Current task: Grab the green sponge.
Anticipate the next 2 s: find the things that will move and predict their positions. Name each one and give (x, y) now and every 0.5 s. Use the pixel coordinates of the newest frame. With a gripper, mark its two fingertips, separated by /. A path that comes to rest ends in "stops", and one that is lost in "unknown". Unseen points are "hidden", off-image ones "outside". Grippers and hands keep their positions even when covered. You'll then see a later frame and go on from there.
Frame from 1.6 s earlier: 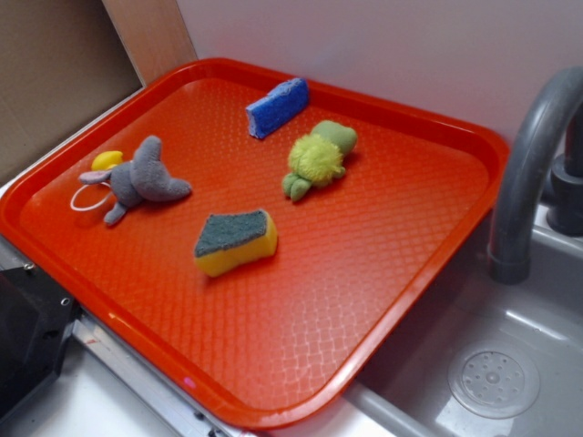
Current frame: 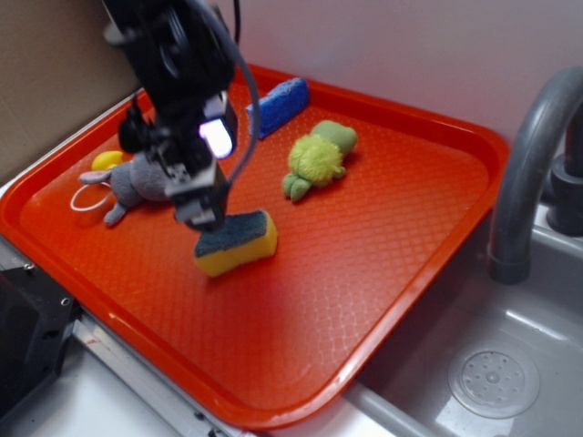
green and yellow sponge: (236, 242) (236, 242) (236, 242) (228, 230) (223, 223)
robot's right gripper: (238, 145)/(229, 200) (248, 189)/(242, 244) (258, 226)/(250, 281) (256, 230)/(252, 271) (215, 149)/(225, 185)

